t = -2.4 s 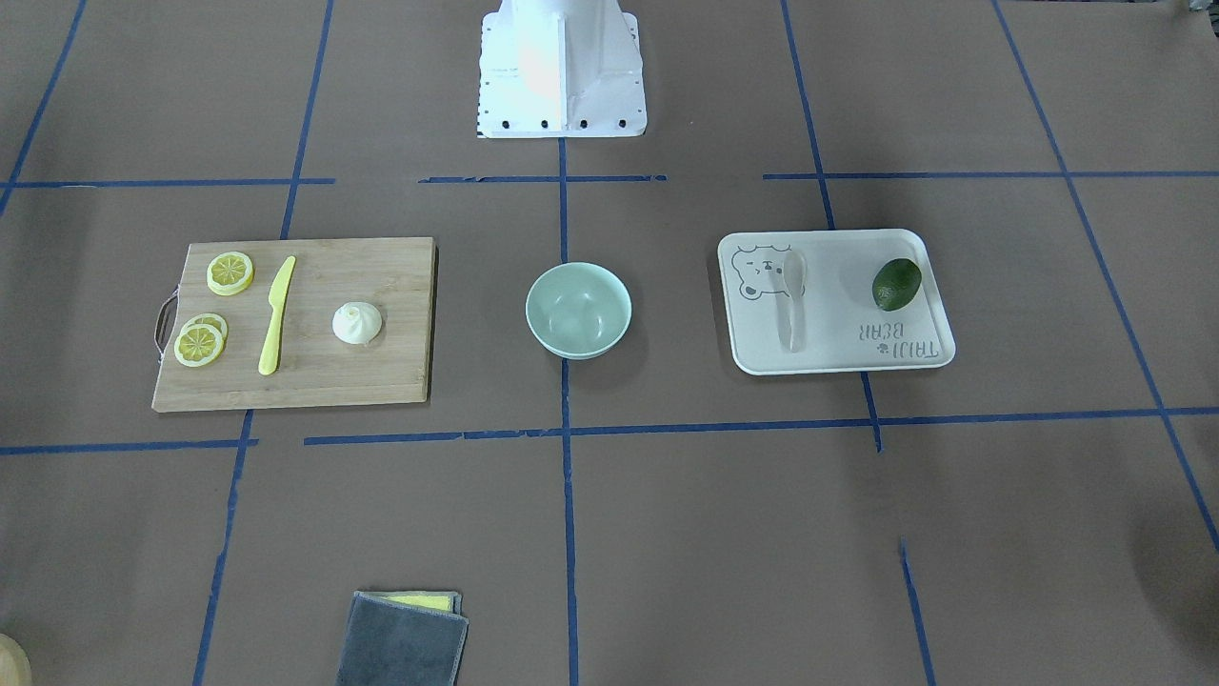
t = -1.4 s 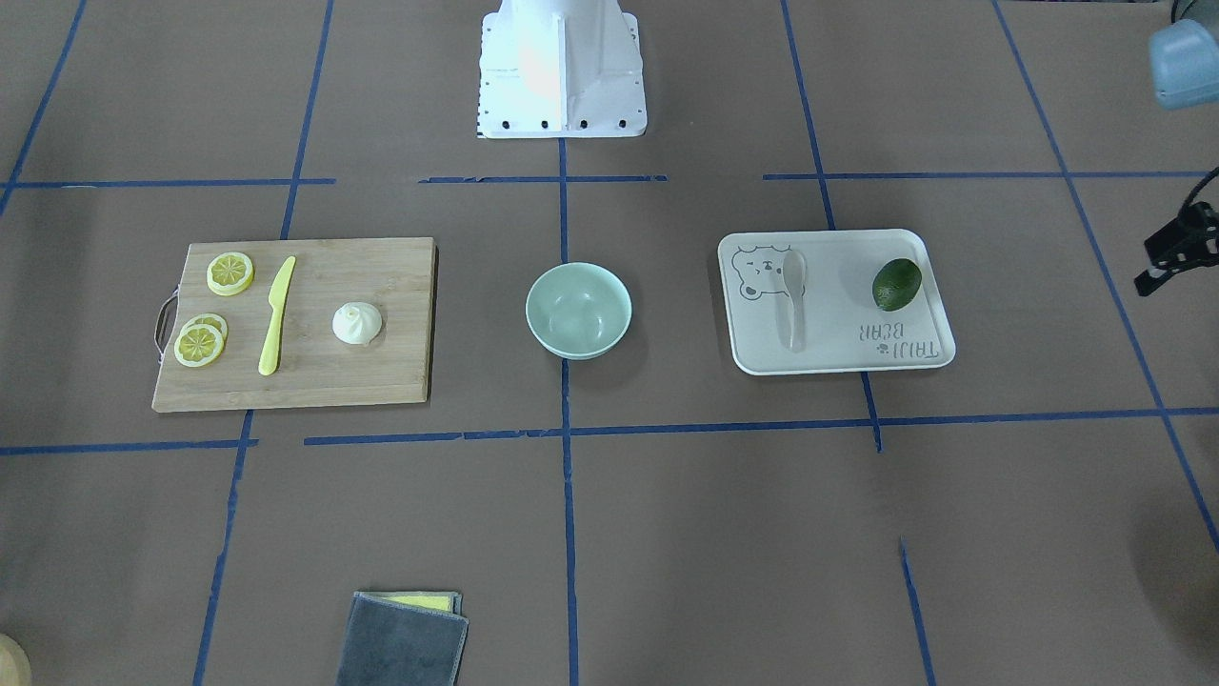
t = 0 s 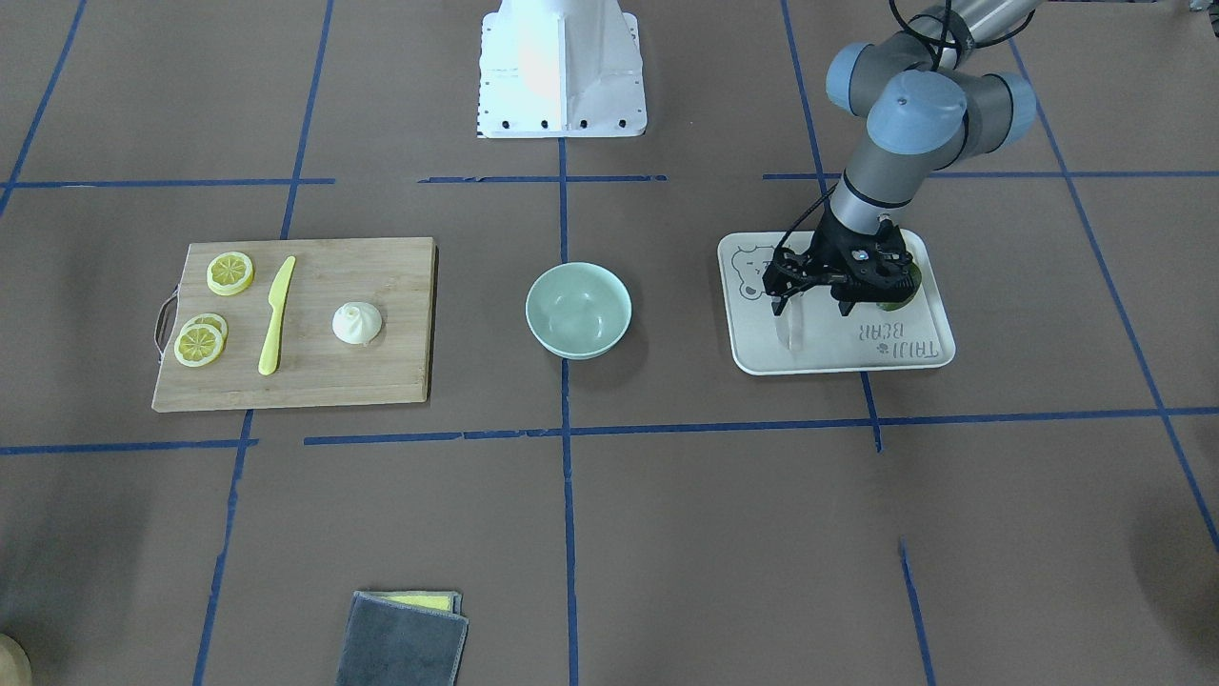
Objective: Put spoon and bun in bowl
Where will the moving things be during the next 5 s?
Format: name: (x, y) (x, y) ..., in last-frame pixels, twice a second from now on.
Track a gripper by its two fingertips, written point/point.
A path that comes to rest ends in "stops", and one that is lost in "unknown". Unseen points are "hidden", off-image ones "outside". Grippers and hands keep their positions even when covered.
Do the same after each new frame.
white spoon: (794, 293) (794, 293) (794, 293) (797, 293) (806, 293) (815, 294) (805, 296) (797, 297) (794, 297) (758, 296) (680, 294)
robot's left gripper: (841, 314)/(778, 313) (828, 320)/(770, 320) (822, 322)/(771, 322) (803, 323)/(788, 323) (799, 313)/(794, 313) (819, 313)/(813, 314) (800, 320)/(795, 321) (792, 320)/(786, 321) (792, 321)/(786, 321) (763, 322)/(758, 323) (696, 324)/(692, 325)
robot's right gripper: outside (10, 308)/outside (42, 307)/outside (58, 309)/outside (111, 314)/(32, 326) (261, 315)/(186, 320) (361, 301)/(293, 305) (385, 309)/(319, 314) (391, 318)/(330, 322) (377, 326)/(344, 328) (355, 331)/(344, 332)

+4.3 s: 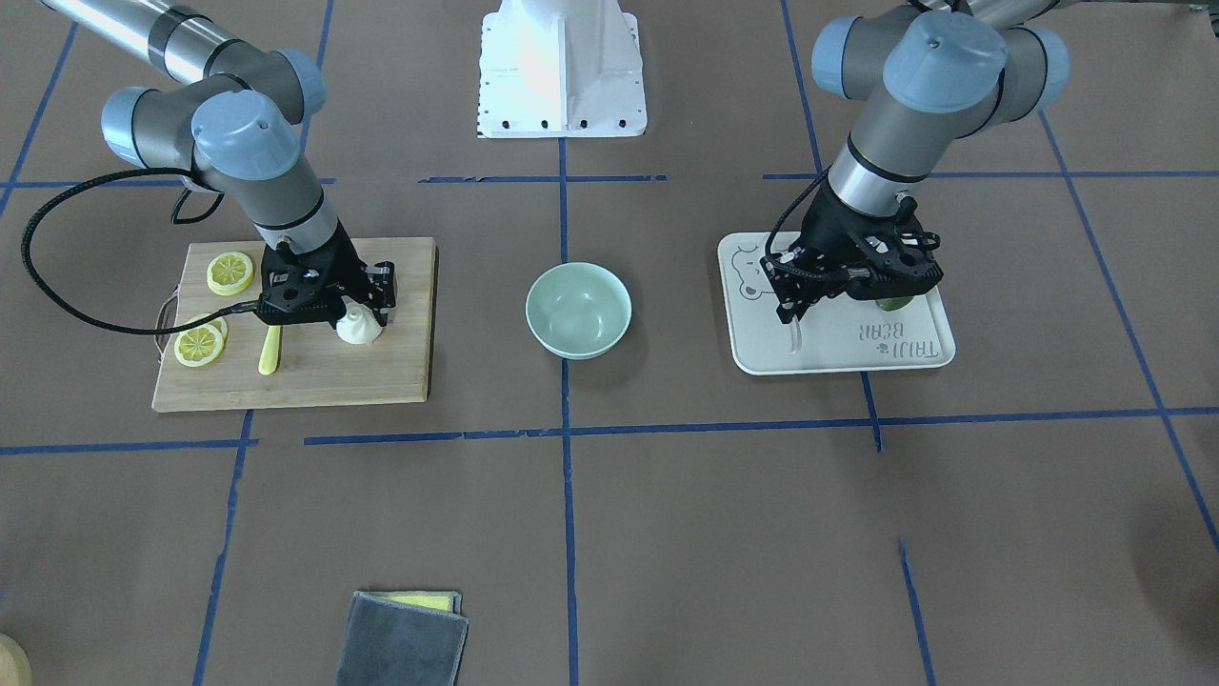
white spoon: (792, 297) (714, 295) (639, 294) (616, 296) (595, 299) (590, 315) (585, 328) stops
white bun: (358, 322) (343, 331) (329, 339) (322, 341) (321, 342) (355, 337) (397, 331) (471, 318) (544, 305) (566, 302) (563, 308)
robot's left gripper: (788, 320)/(782, 321) (724, 326)/(719, 327) (651, 323)/(646, 325) (614, 319)/(610, 320) (610, 320)/(596, 323) (641, 313)/(582, 322) (717, 320)/(650, 324) (814, 322)/(740, 324) (877, 328)/(801, 330) (913, 335)/(836, 337) (945, 341)/(864, 342)
robot's right gripper: (384, 323)/(340, 325) (361, 330)/(350, 331) (340, 334)/(329, 335) (326, 338)/(318, 339) (327, 337)/(318, 338) (336, 337)/(328, 338) (412, 321)/(404, 322) (517, 298)/(509, 300) (561, 296)/(553, 298) (611, 297)/(558, 304) (621, 291)/(553, 302)

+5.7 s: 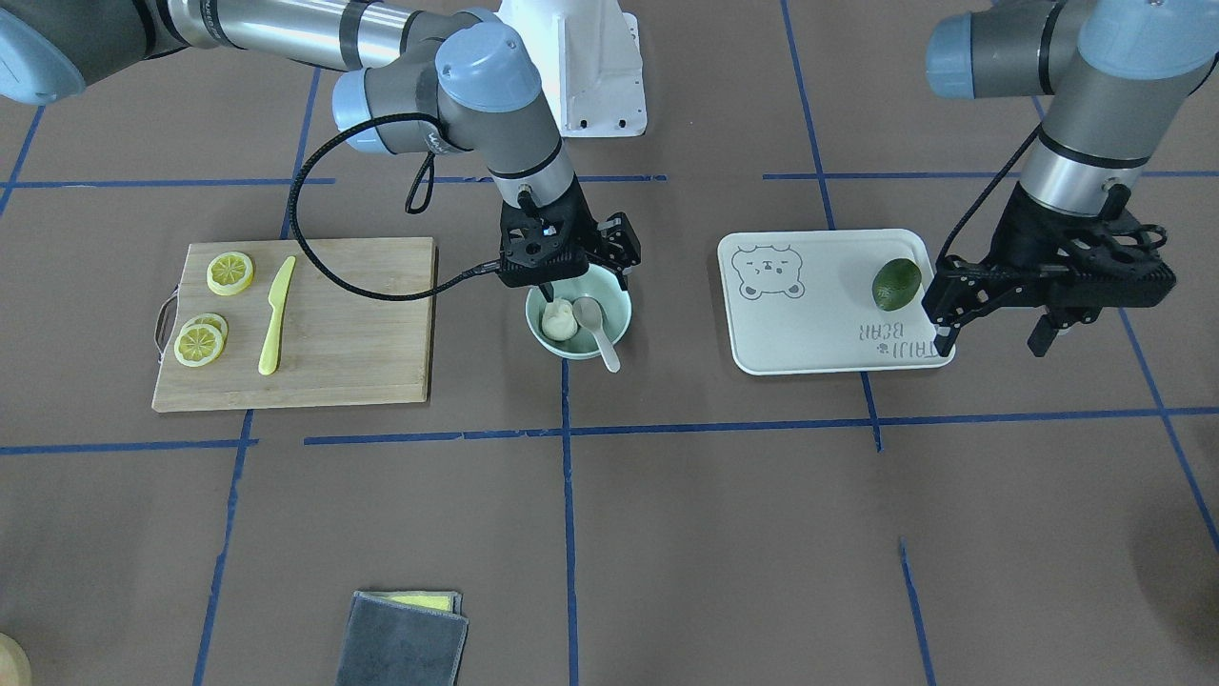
robot's left gripper: (1032, 353)/(945, 352) (1164, 350)/(1070, 343) outside/(1172, 316) outside outside outside outside outside outside stops
robot's right gripper: (623, 290)/(554, 300) (617, 291)/(548, 301) (526, 276)/(449, 287) (277, 276)/(189, 293) (29, 283)/outside outside outside outside outside outside outside

